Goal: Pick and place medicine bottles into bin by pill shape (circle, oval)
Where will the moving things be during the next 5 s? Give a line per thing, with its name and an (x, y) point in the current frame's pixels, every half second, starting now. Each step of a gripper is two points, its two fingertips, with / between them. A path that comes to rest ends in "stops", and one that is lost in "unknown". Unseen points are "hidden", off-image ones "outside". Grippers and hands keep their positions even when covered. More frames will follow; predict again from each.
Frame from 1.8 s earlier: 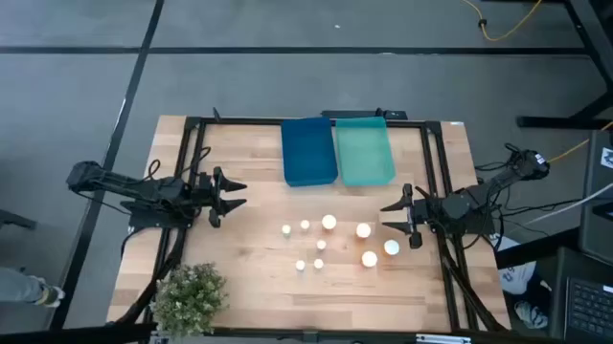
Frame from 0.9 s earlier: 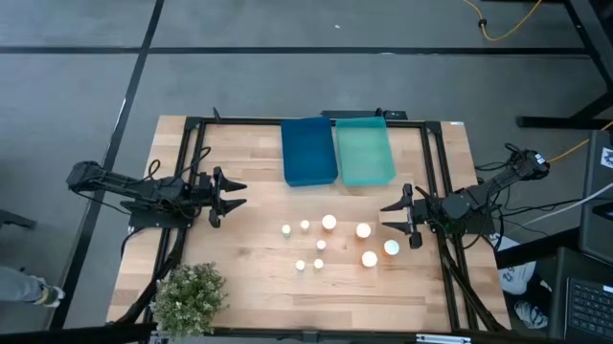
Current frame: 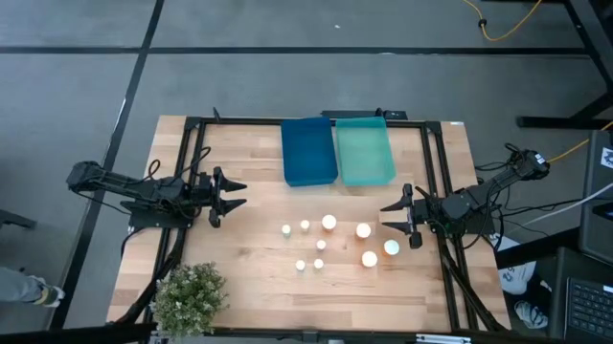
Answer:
robot's left gripper: (247, 187)/(247, 200) (247, 188)/(247, 200) (247, 187)/(247, 201) (247, 187)/(247, 201) (246, 183)/(246, 198) (245, 182)/(245, 196) (272, 195)/(273, 209) (281, 224)/(278, 238) (289, 225)/(288, 239) (288, 220)/(287, 234) (288, 225)/(287, 235)
robot's right gripper: (382, 223)/(381, 211) (382, 223)/(381, 211) (382, 223)/(381, 210) (383, 224)/(381, 212) (388, 217)/(385, 206) (391, 215)/(389, 202) (394, 214)/(395, 203) stops

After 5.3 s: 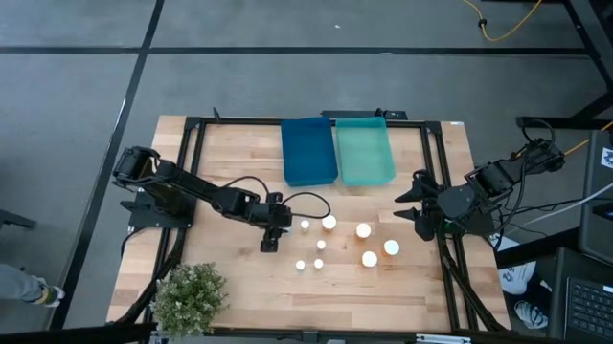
small white-capped bottle: (286, 231) hidden hidden hidden hidden hidden (309, 140) stops
robot's left gripper: (289, 224)/(288, 230) (317, 168)/(317, 174) (310, 135)/(312, 139) (311, 132)/(312, 137) (308, 133)/(310, 140) (309, 132)/(311, 139) (309, 137)/(311, 144) (288, 182)/(288, 190) (293, 191)/(291, 206) (279, 200)/(276, 214) (298, 217)/(293, 230)

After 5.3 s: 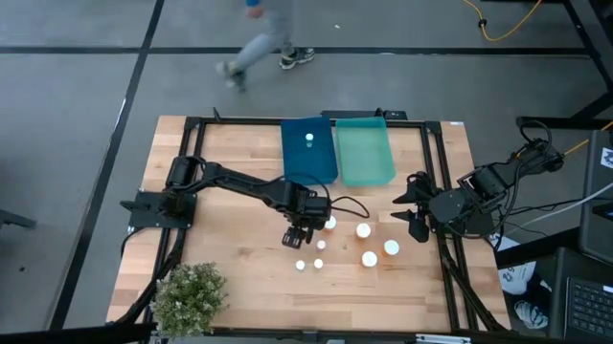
robot's left gripper: (308, 218)/(304, 232) (309, 220)/(305, 234) (308, 220)/(304, 233) (307, 223)/(306, 229) (312, 185)/(310, 190) (310, 137)/(310, 143) (303, 149)/(304, 153) (302, 144)/(302, 148) (301, 142)/(301, 150) (296, 136)/(298, 146) (295, 143)/(296, 155)

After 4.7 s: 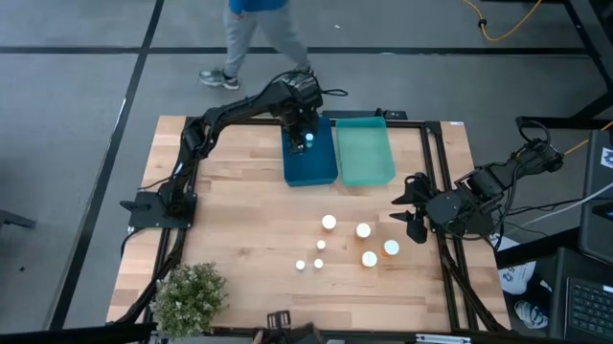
robot's left gripper: (296, 136)/(298, 146) (296, 159)/(296, 171) (278, 220)/(275, 233) (291, 255)/(287, 267) (305, 260)/(300, 272) (306, 260)/(302, 271) (298, 245)/(296, 251) (313, 167)/(313, 173) (317, 157)/(317, 162) stops

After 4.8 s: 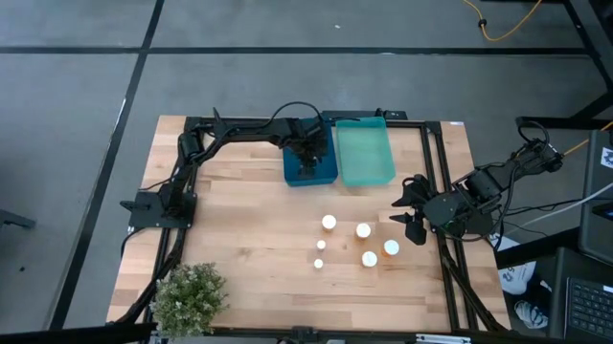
robot's left gripper: (315, 158)/(315, 165) (320, 151)/(320, 162) (310, 208)/(307, 219) (310, 234)/(306, 245) (327, 243)/(323, 254) (327, 243)/(322, 254) (326, 242)/(323, 250) (324, 212)/(322, 218) (307, 151)/(308, 156) (302, 160)/(302, 165) (298, 159)/(299, 169)

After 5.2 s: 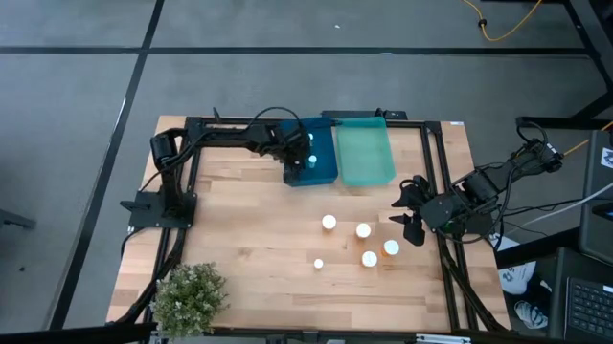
small white-capped bottle: (318, 265) (318, 265) (318, 265) (318, 265) hidden hidden hidden hidden (325, 145) stops
robot's left gripper: (299, 156)/(301, 168) (306, 182)/(305, 194) (303, 241)/(299, 254) (320, 256)/(316, 270) (325, 259)/(320, 272) (325, 261)/(322, 267) (341, 208)/(339, 213) (328, 138)/(328, 143) (327, 146)/(327, 150) stops

